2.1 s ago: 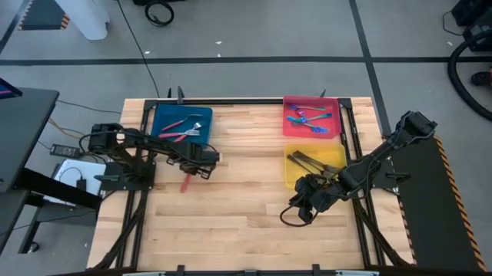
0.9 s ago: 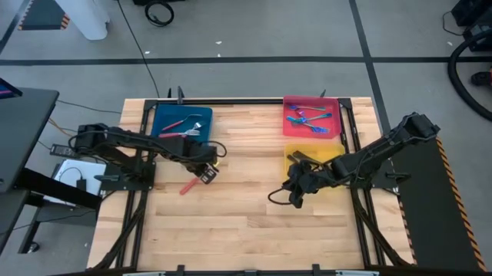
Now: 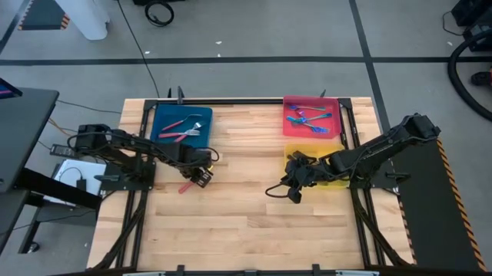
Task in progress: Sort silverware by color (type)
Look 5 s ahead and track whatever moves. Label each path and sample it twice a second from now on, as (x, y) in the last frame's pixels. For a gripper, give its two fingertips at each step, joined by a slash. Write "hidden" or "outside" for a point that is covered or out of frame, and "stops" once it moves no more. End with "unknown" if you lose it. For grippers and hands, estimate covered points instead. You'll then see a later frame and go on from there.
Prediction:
pink-handled fork: (194, 180) (193, 178) (184, 179) (185, 179) (187, 180) (185, 179) (187, 179) (188, 183) stops
robot's left gripper: (196, 177)/(199, 179) (197, 175)/(197, 175) (193, 157)/(193, 157) (192, 170)/(194, 173) (191, 175)/(194, 178) (188, 174)/(191, 176) (193, 173)/(193, 173) (191, 169)/(191, 169) (194, 171)/(196, 174) (192, 174)/(196, 177) (194, 177)/(194, 177)

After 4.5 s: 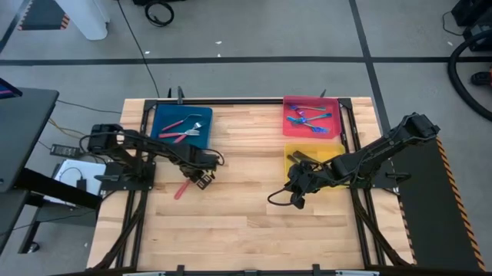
pink-handled fork: (188, 182) (185, 183) (183, 181) (181, 163) (178, 146) (177, 136) stops
robot's left gripper: (192, 174)/(196, 177) (194, 177)/(194, 177) (189, 177)/(189, 177) (190, 149)/(190, 149) (181, 123)/(181, 123) (179, 130)/(179, 130) (189, 123)/(190, 124) (185, 139)/(185, 140) (193, 165)/(193, 166) (196, 175)/(195, 176) (195, 180)/(194, 181)
robot's right gripper: (284, 189)/(285, 187) (284, 189)/(285, 187) (284, 189)/(285, 187) (284, 189)/(285, 186) (284, 189)/(284, 186) (284, 188)/(284, 186) (278, 198)/(277, 195) (306, 191)/(304, 187) (307, 200)/(305, 197) (309, 205)/(306, 202) (313, 209)/(311, 207)

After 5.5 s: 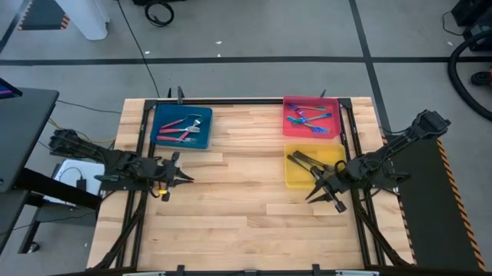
robot's left gripper: (194, 180)/(193, 182) (193, 181)/(193, 182) (191, 176)/(191, 178) (188, 162)/(188, 163) stops
robot's right gripper: (309, 204)/(307, 201) (304, 197)/(302, 194) (311, 189)/(309, 186) (319, 160)/(318, 157) (323, 149)/(322, 146) stops

